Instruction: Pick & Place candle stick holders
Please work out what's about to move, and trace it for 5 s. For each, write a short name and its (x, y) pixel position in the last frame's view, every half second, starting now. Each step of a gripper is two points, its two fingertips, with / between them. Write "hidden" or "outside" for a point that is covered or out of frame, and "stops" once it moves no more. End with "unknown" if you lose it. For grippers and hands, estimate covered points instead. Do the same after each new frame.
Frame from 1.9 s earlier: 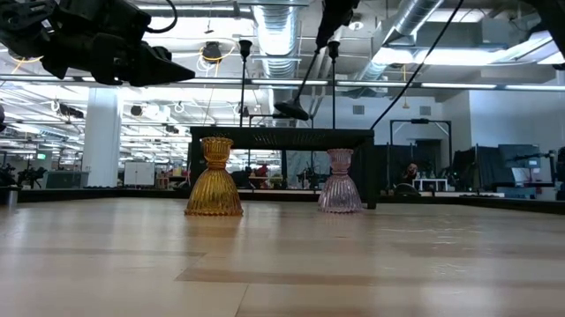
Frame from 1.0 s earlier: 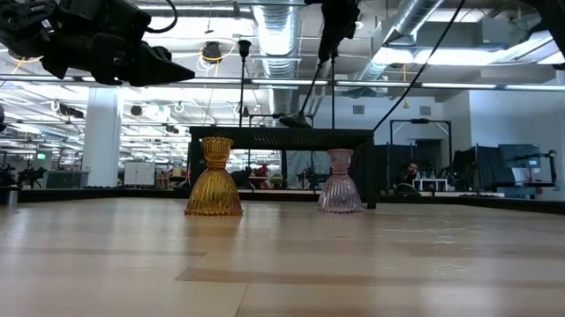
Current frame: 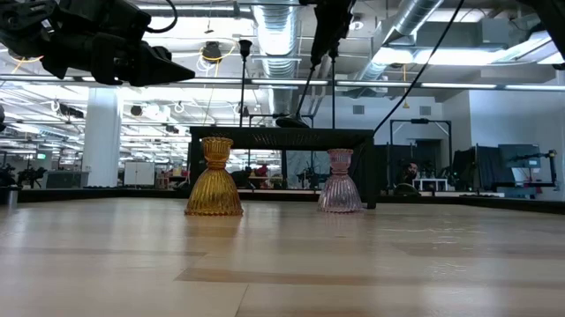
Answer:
robot's left gripper: (193, 77)/(192, 77) (193, 76)/(193, 77) (193, 77)/(193, 77) (193, 76)/(193, 76) (193, 76)/(193, 76) (198, 60)/(197, 60) (230, 73)/(230, 73) (245, 84)/(245, 84) stops
robot's right gripper: (314, 57)/(315, 60) (307, 47)/(308, 51) (318, 9)/(319, 15) outside outside (377, 49)/(377, 49) (351, 70)/(351, 70) (316, 90)/(316, 90) (299, 119)/(299, 119) (299, 119)/(299, 119) (294, 114)/(294, 114)

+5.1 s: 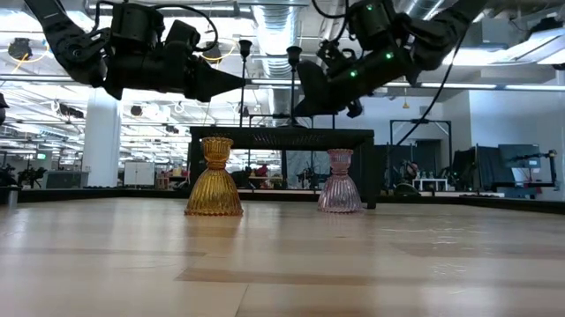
black metal candlestick holder: (293, 87) (293, 87) (293, 87) (291, 87) (290, 87) (289, 88) (288, 88) (288, 88) (288, 88) (287, 88) (281, 89)
robot's right gripper: (294, 112)/(294, 112) (294, 111)/(294, 111) (300, 116)/(300, 116) (294, 107)/(294, 107) (294, 109)/(294, 109) (293, 110)/(293, 110) (290, 105)/(290, 105) (286, 102)/(286, 102) (297, 111)/(297, 111) (288, 113)/(288, 113) (279, 114)/(279, 114)

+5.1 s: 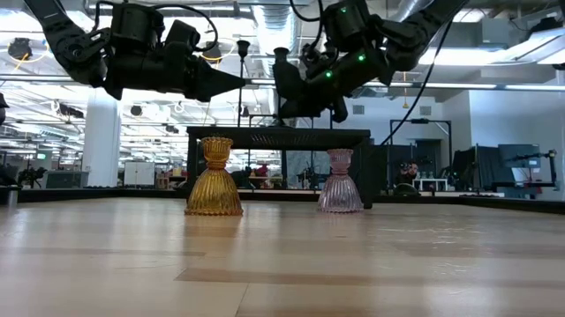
black metal candlestick holder: (280, 89) (280, 89) (280, 89) (280, 89) (280, 89) (280, 89) (280, 89) (280, 89) (280, 89) (272, 89) (268, 89)
pink glass candle holder: (340, 181) (340, 181) (340, 181) (340, 181) (340, 181) (340, 181) (340, 181) (338, 181) (327, 181) (324, 181) (323, 180)
black mesh shelf: (279, 166) (279, 166) (279, 166) (279, 166) (279, 166) (279, 166) (279, 166) (279, 166) (279, 166) (271, 166) (267, 166)
robot's left gripper: (245, 84)/(245, 84) (245, 85)/(245, 85) (245, 85)/(245, 85) (242, 86)/(242, 86) (224, 77)/(224, 77) (214, 76)/(214, 76) stops
robot's right gripper: (279, 114)/(279, 114) (301, 106)/(301, 106) (339, 104)/(339, 104) (360, 112)/(360, 112) (379, 135)/(379, 135) (386, 150)/(386, 150) (382, 146)/(382, 153) (357, 164)/(359, 174) (331, 170)/(336, 177) (314, 161)/(320, 167) (313, 164)/(317, 169)

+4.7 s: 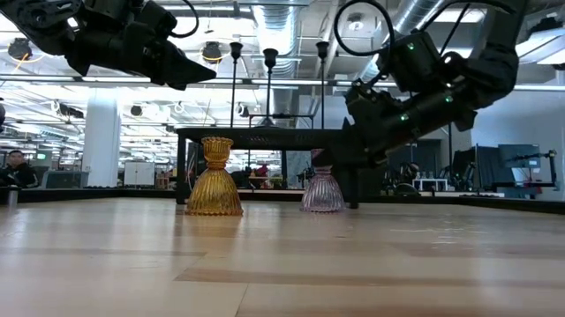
pink glass candle holder: (323, 181) (322, 179) (329, 138) (329, 101) (321, 101) (319, 110) (321, 110) (321, 110) (321, 110) (321, 110) (313, 111)
robot's right gripper: (312, 163)/(318, 169) (314, 164)/(316, 167) (317, 128)/(318, 135) (329, 67)/(332, 75) (312, 95)/(317, 100) (309, 102)/(315, 107) (320, 71)/(328, 81) (357, 80)/(357, 84) (354, 92)/(354, 92) (343, 110)/(343, 110) (328, 123)/(328, 123)

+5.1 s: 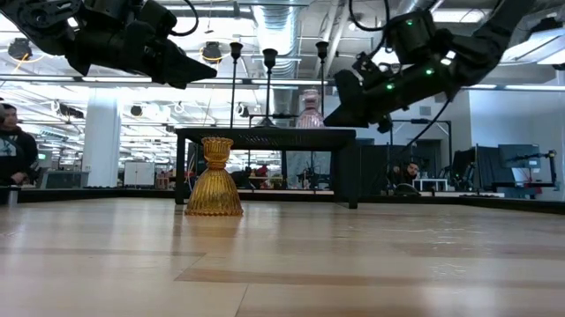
pink glass candle holder: (311, 112) (305, 114) (305, 114) (304, 114) (304, 114) (301, 115) (295, 116) (290, 117) (289, 117) (286, 119) (284, 120)
robot's right gripper: (324, 123)/(324, 123) (315, 119)/(315, 119) (316, 120)/(316, 120) (313, 117)/(313, 117) (312, 116)/(312, 116) (312, 118)/(312, 118) (289, 126)/(289, 126) (290, 118)/(290, 118) (294, 118)/(294, 118) (289, 123)/(289, 123) (289, 120)/(289, 120)

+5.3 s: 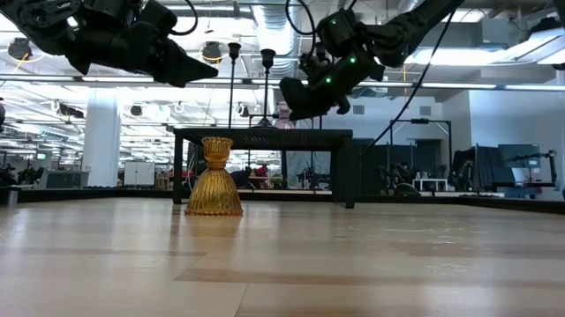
robot's right gripper: (288, 118)/(288, 118) (290, 110)/(290, 110) (292, 110)/(292, 110) (299, 105)/(299, 105) (290, 107)/(290, 107) (289, 109)/(289, 109) (291, 101)/(291, 101) (314, 98)/(314, 98) (311, 103)/(311, 103) (303, 154)/(303, 154) (285, 165)/(285, 166)

